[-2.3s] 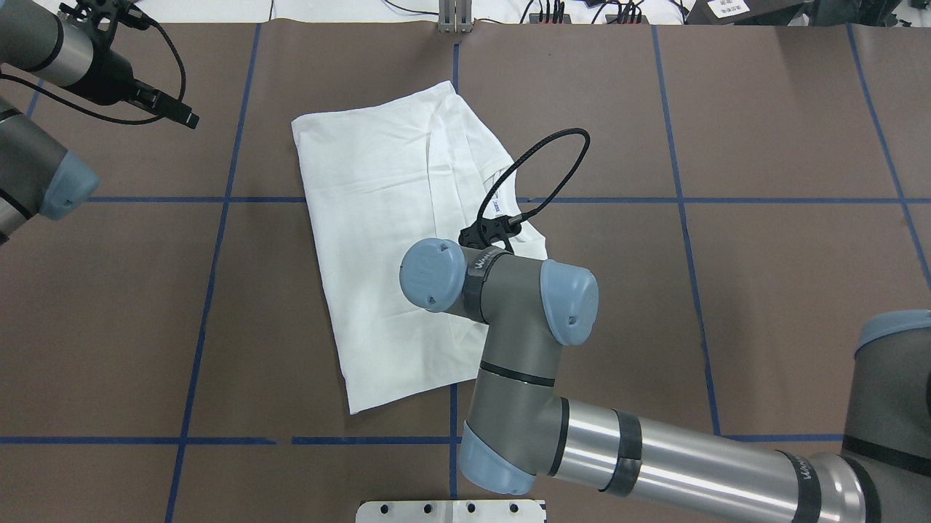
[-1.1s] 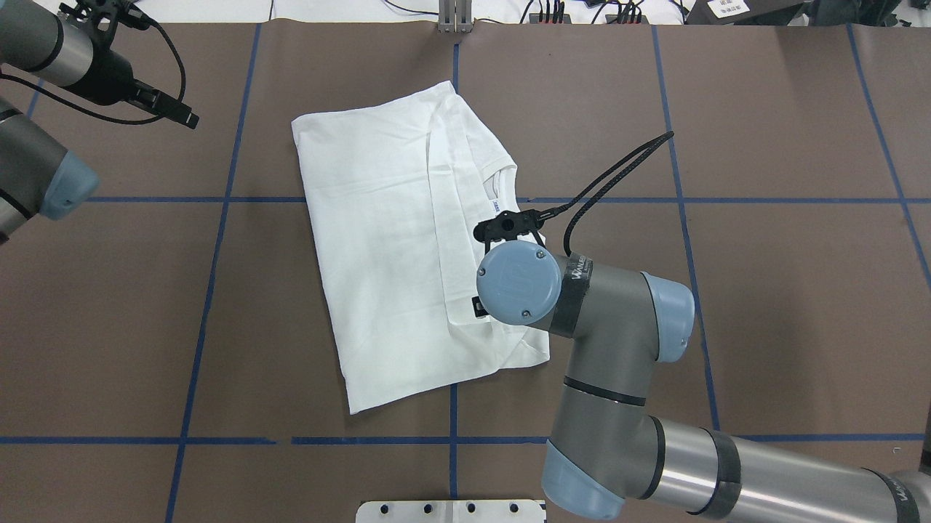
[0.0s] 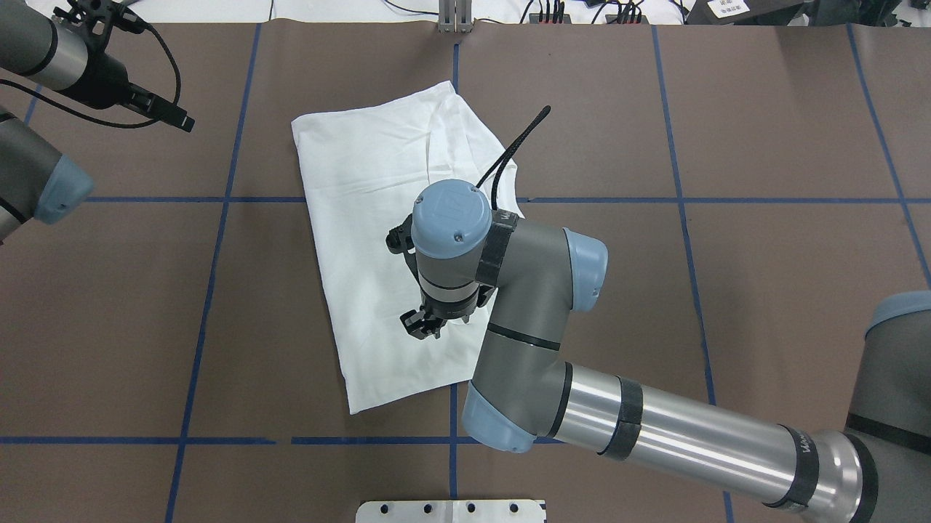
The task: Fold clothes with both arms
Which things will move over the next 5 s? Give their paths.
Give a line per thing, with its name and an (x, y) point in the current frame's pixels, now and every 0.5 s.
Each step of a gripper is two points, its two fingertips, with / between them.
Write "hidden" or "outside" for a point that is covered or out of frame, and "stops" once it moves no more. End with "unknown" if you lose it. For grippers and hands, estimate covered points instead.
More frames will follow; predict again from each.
robot's right gripper: (433, 334)/(462, 317) (450, 334)/(467, 323) (448, 327)/(465, 315) (443, 328)/(460, 317) (451, 331)/(463, 323) (463, 328)/(463, 328) (503, 335)/(503, 335) (525, 336)/(534, 330) (487, 295)/(531, 276) (429, 234)/(480, 223) (420, 207)/(464, 201)

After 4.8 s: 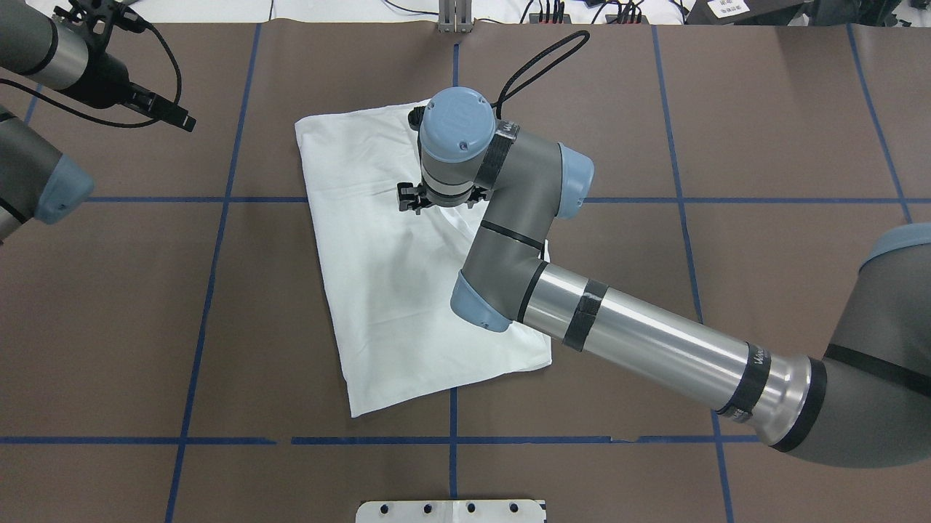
robot's left gripper: (151, 108)/(193, 126) (151, 108)/(193, 126) (151, 107)/(192, 126) (151, 107)/(192, 125) (151, 107)/(193, 125) (151, 107)/(193, 125) (151, 107)/(193, 125) (173, 139)/(217, 147) (242, 236)/(288, 236) (295, 328)/(346, 321) (324, 370)/(376, 360)
robot's right gripper: (418, 210)/(467, 204) (433, 202)/(453, 200) (443, 199)/(444, 199) (447, 193)/(447, 193) (471, 180)/(471, 180) (486, 181)/(486, 181) (482, 166)/(509, 165) (515, 174)/(565, 174) (574, 210)/(626, 213) (578, 227)/(630, 232) (577, 230)/(629, 235)

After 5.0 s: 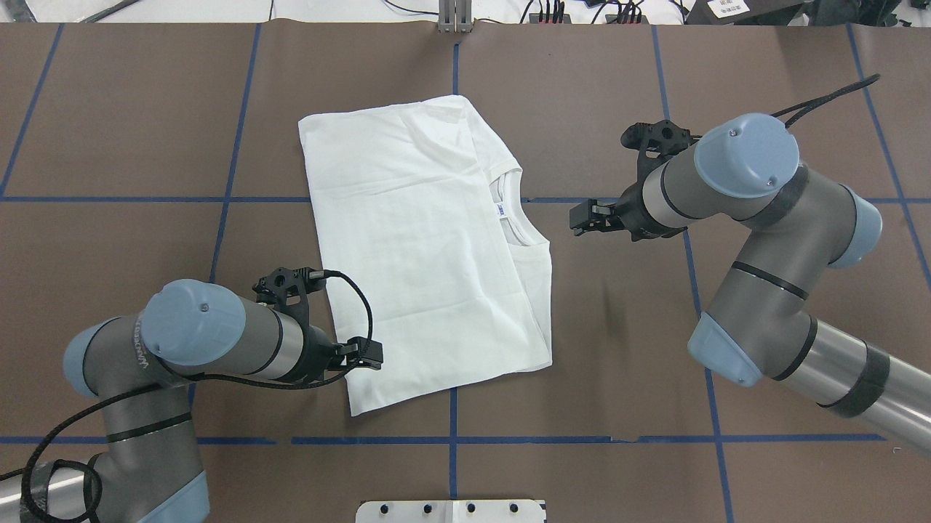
robot's left gripper: (323, 368)/(374, 359) (338, 380)/(388, 370) (350, 382)/(390, 374) (350, 386)/(389, 378) (350, 390)/(389, 383) (351, 391)/(387, 385) (367, 388)/(374, 387) (371, 385)/(372, 384) stops
robot's right gripper: (577, 230)/(629, 235) (576, 231)/(628, 235) (575, 231)/(627, 236) (575, 233)/(627, 237) (575, 232)/(627, 237) (574, 233)/(626, 237) (570, 236)/(623, 242) (535, 276)/(587, 295) (518, 325)/(565, 355) (521, 341)/(566, 374) (518, 347)/(559, 379)

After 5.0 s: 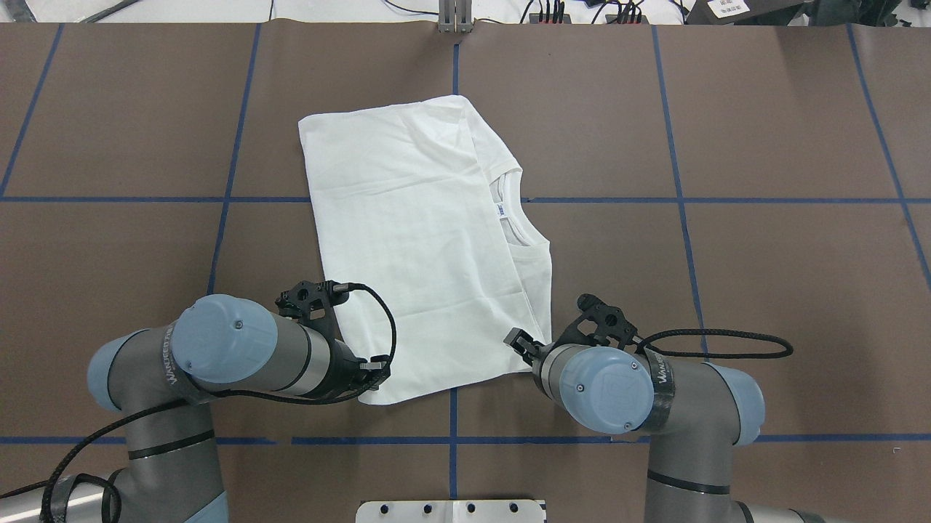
white T-shirt: (420, 251) (420, 251) (420, 251) (420, 251) (424, 258) (433, 270) (442, 283) (451, 293) (446, 278) (441, 262) (438, 251)
robot's left gripper: (375, 382)/(376, 382) (375, 383)/(376, 382) (374, 383)/(375, 382) (375, 382)/(376, 382) (373, 384)/(374, 383) (363, 387)/(364, 387) (345, 401)/(346, 401) (346, 353)/(347, 353) (344, 267)/(346, 267) (354, 222)/(355, 222) (352, 199)/(353, 199)
robot's right gripper: (519, 347)/(560, 379) (520, 347)/(550, 370) (525, 343)/(545, 359) (533, 344)/(535, 346) (536, 344)/(538, 347) (543, 384)/(547, 386) (552, 414)/(556, 416) (542, 370)/(546, 372) (516, 273)/(520, 275) (496, 209)/(499, 211) (492, 189)/(494, 191)

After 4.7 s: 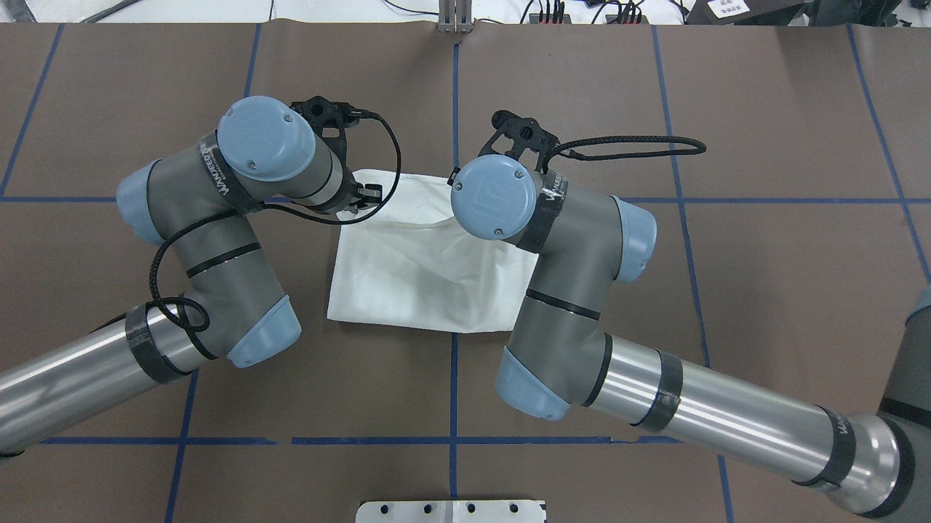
white T-shirt: (439, 256) (437, 248) (435, 244) (432, 236) stops
robot's left gripper: (354, 210)/(355, 210) (354, 197)/(355, 197) (356, 183)/(357, 183) (340, 165)/(357, 167) (318, 170)/(369, 177) (318, 174)/(368, 186) (287, 147)/(335, 162) (276, 136)/(324, 151) stops
robot's right gripper: (491, 196)/(494, 197) (493, 188)/(496, 189) (494, 190)/(497, 191) (502, 174)/(520, 183) (509, 161)/(560, 182) (484, 156)/(534, 176) (461, 168)/(508, 185) (474, 178)/(515, 198) (478, 186)/(516, 212) (486, 190)/(509, 209) (500, 193)/(500, 194)

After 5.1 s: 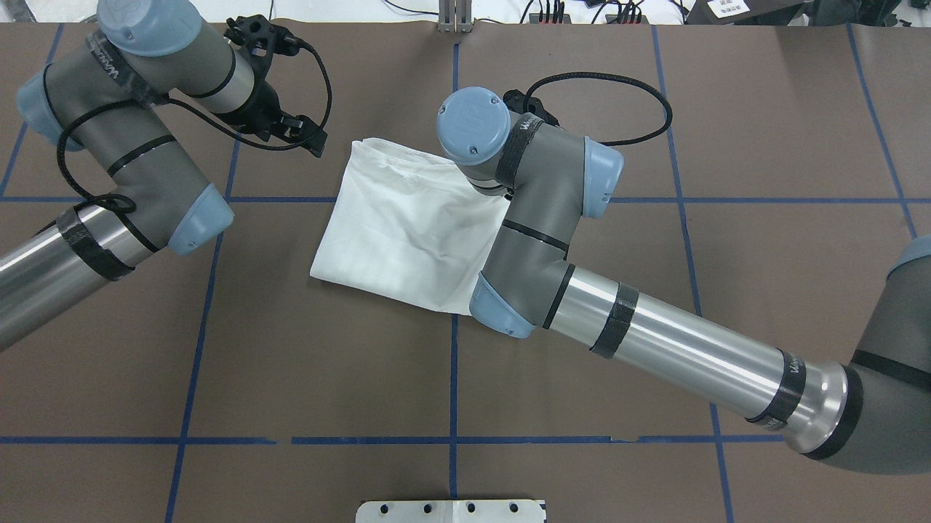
white T-shirt: (432, 235) (437, 228) (439, 224) (439, 224) (439, 224) (439, 224) (443, 212) (448, 198) stops
robot's left gripper: (272, 137)/(320, 152) (272, 137)/(320, 152) (273, 136)/(320, 151) (272, 136)/(320, 151) (268, 139)/(316, 154) (267, 139)/(315, 155) (269, 139)/(316, 155) (269, 138)/(316, 154) (245, 126)/(293, 143) (129, 84)/(178, 115) outside/(4, 129)
robot's right gripper: (502, 190)/(502, 190) (506, 172)/(507, 173) (495, 158)/(510, 168) (474, 149)/(519, 172) (455, 197)/(504, 213) (456, 219)/(506, 226) (467, 191)/(515, 197) (469, 140)/(517, 145) (526, 108)/(581, 106) (716, 105)/(777, 88) outside

